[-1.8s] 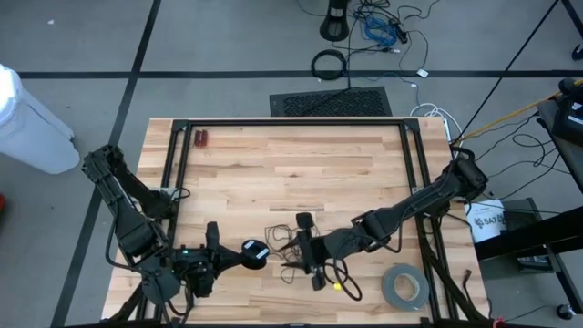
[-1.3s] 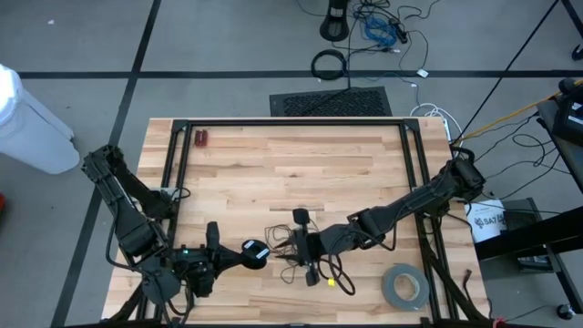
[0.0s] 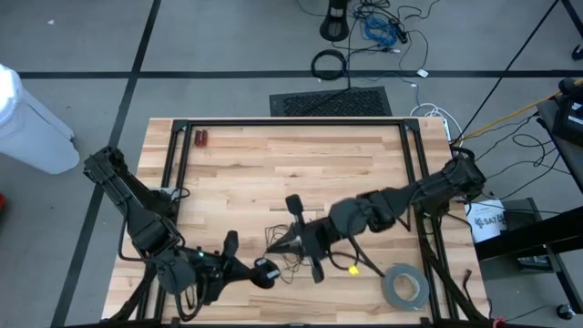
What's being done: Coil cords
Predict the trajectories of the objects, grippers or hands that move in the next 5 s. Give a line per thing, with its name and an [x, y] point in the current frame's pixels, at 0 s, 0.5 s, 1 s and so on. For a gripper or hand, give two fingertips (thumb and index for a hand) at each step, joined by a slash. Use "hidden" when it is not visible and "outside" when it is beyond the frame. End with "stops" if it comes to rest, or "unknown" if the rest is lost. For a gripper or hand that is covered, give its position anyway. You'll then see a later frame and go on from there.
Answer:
black wire spool: [265, 272] [264, 285] [258, 278] [252, 259] [249, 255] [249, 255] [249, 255] [249, 255] [249, 255] [253, 250] [259, 247]
robot's left gripper: [254, 277]/[254, 277] [254, 289]/[254, 289] [249, 283]/[249, 283] [241, 262]/[241, 262] [239, 259]/[239, 259] [239, 259]/[239, 259] [239, 259]/[239, 259] [239, 259]/[239, 259] [240, 259]/[240, 259] [244, 254]/[244, 254] [250, 250]/[250, 250]
robot's right gripper: [266, 249]/[266, 249] [263, 251]/[263, 251] [292, 264]/[292, 264] [313, 273]/[313, 273] [307, 273]/[307, 270] [282, 267]/[282, 256] [271, 269]/[270, 257] [269, 266]/[269, 266] [275, 265]/[275, 265] [281, 249]/[281, 249] [280, 248]/[280, 248]

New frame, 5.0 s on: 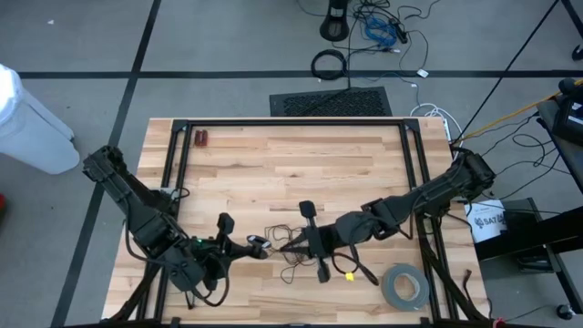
black wire spool: [259, 247] [265, 252] [261, 259] [258, 265] [257, 262] [256, 258] [261, 250] [273, 240] [273, 239] [262, 238] [257, 237]
robot's left gripper: [250, 250]/[250, 250] [255, 256]/[255, 256] [251, 269]/[251, 269] [246, 270]/[246, 270] [247, 266]/[247, 266] [245, 263]/[245, 263] [250, 256]/[250, 256] [266, 243]/[266, 243] [268, 239]/[268, 239] [254, 233]/[254, 233] [249, 241]/[249, 241]
robot's right gripper: [280, 248]/[280, 248] [271, 228]/[271, 228] [280, 234]/[280, 234] [294, 251]/[294, 251] [299, 265]/[299, 263] [291, 262]/[290, 256] [287, 259]/[286, 250] [289, 260]/[289, 251] [293, 262]/[293, 253] [283, 250]/[284, 241] [281, 256]/[282, 247]

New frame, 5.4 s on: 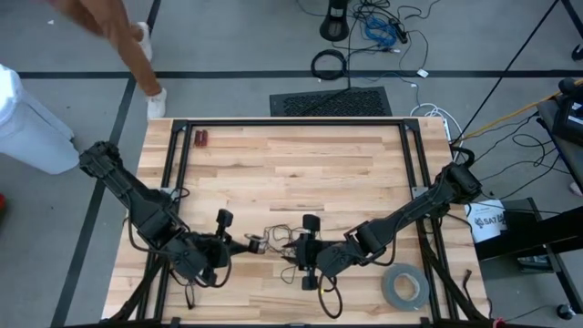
black wire spool: [255, 244] [251, 252] [249, 259] [249, 261] [249, 261] [248, 261] [247, 261] [248, 267] [250, 275] [252, 282] [254, 291]
passer-by's hand: outside [89, 54]/[97, 57] [41, 114]/[52, 116] outside outside outside outside outside outside outside outside
robot's left gripper: [247, 248]/[247, 248] [244, 255]/[244, 255] [241, 263]/[241, 263] [240, 265]/[240, 265] [241, 264]/[241, 264] [238, 265]/[238, 265] [238, 265]/[238, 265] [240, 286]/[240, 286] [240, 291]/[240, 291] stops
robot's right gripper: [282, 255]/[283, 247] [281, 256]/[282, 248] [274, 265]/[275, 257] [274, 272]/[277, 256] [269, 269]/[269, 257] [269, 267]/[269, 267] [272, 277]/[272, 277] [273, 272]/[273, 272] [270, 273]/[270, 273] [278, 290]/[278, 290] [278, 290]/[278, 290]

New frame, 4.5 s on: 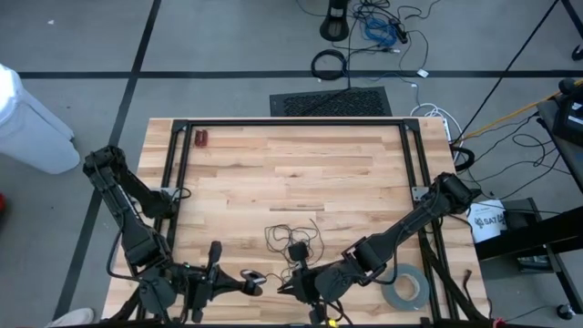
black wire spool: [252, 282] [254, 291] [255, 300] [258, 308] [270, 302] [265, 311] [272, 304] [278, 297] [283, 284] [283, 274] [279, 270]
robot's left gripper: [242, 287]/[242, 287] [244, 290]/[244, 290] [243, 303]/[243, 303] [247, 309]/[247, 309] [258, 304]/[258, 304] [254, 313]/[254, 313] [260, 315]/[260, 315] [268, 301]/[268, 301] [274, 284]/[274, 284] [274, 276]/[274, 276] [269, 268]/[269, 268]
robot's right gripper: [278, 290]/[278, 290] [278, 290]/[278, 290] [276, 284]/[276, 284] [275, 275]/[275, 275] [268, 265]/[268, 265] [268, 266]/[268, 266] [266, 273]/[266, 273] [265, 265]/[265, 265] [273, 271]/[273, 271] [285, 273]/[285, 273] [290, 275]/[290, 275]

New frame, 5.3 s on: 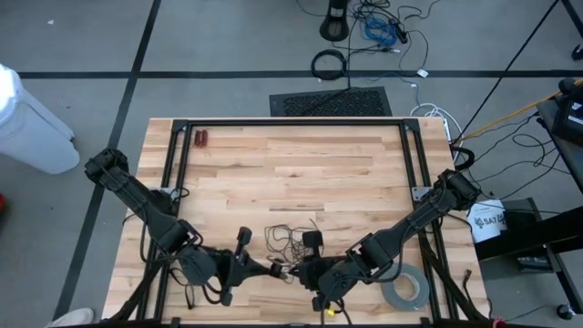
black wire spool: [277, 268] [278, 269] [279, 270] [278, 272] [277, 274] [276, 278] [271, 295] [268, 308] [269, 302] [271, 290] [272, 275]
robot's left gripper: [268, 272]/[268, 272] [267, 275]/[267, 275] [270, 274]/[270, 274] [265, 279]/[265, 279] [266, 279]/[266, 279] [266, 279]/[266, 279] [258, 300]/[258, 300] [258, 309]/[258, 309] [260, 305]/[260, 305] [265, 287]/[265, 287] [261, 278]/[261, 278]
robot's right gripper: [290, 272]/[290, 272] [303, 282]/[302, 275] [297, 279]/[297, 272] [296, 274]/[296, 267] [293, 273]/[293, 267] [291, 267]/[291, 267] [283, 262]/[283, 262] [269, 260]/[269, 260] [266, 263]/[266, 263] [270, 268]/[270, 268] [281, 270]/[281, 270]

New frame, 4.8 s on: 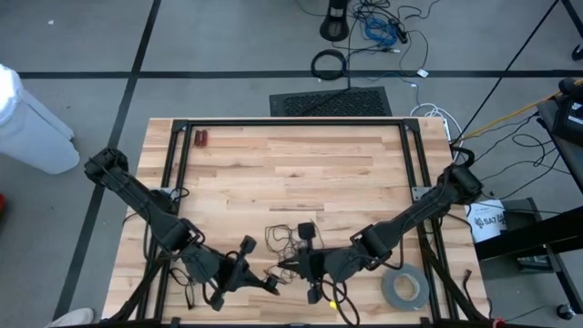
black wire spool: [272, 282] [271, 263] [269, 261] [269, 273] [264, 284] [262, 285] [262, 285] [262, 288] [263, 302] [268, 314] [270, 310]
robot's left gripper: [262, 285]/[262, 285] [263, 266]/[263, 266] [261, 264]/[261, 264] [258, 278]/[258, 278] [252, 288]/[252, 288] [251, 289]/[251, 289] [252, 289]/[252, 289] [252, 289]/[252, 289] [250, 309]/[250, 309] [257, 319]/[257, 319] [258, 310]/[258, 310]
robot's right gripper: [279, 265]/[279, 265] [283, 274]/[283, 274] [289, 271]/[289, 271] [284, 267]/[284, 267] [287, 274]/[286, 271] [289, 286]/[287, 278] [287, 284]/[285, 273] [285, 279]/[285, 279] [272, 269]/[272, 269] stops

